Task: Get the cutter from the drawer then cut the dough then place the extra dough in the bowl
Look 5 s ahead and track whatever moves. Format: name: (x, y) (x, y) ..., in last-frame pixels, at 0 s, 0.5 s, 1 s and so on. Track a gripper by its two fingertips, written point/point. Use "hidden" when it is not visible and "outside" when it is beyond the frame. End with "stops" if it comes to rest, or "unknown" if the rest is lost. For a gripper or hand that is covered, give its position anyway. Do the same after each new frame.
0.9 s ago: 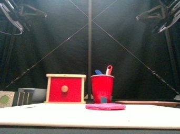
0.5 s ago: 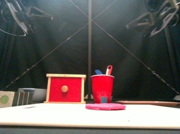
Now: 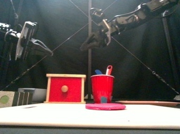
green striped box: (15, 99) (15, 99) (15, 99) (15, 99) (15, 99) (15, 99) (15, 99) (14, 99) (11, 99) stops
left gripper: (53, 53)/(51, 55) (59, 64)/(57, 66) (69, 75)/(67, 79) (68, 84)/(62, 91) (68, 84)/(61, 93) (69, 85)/(61, 94) (69, 87)/(63, 94) (70, 88)/(64, 94) (69, 88)/(63, 94) (68, 88)/(62, 94) (67, 88)/(61, 95)
right gripper: (80, 49)/(82, 50) (67, 73)/(70, 74) (67, 73)/(70, 74) (67, 73)/(69, 74) (66, 73)/(68, 74) (65, 74)/(68, 74) (65, 74)/(67, 74) (64, 74)/(67, 74) stops

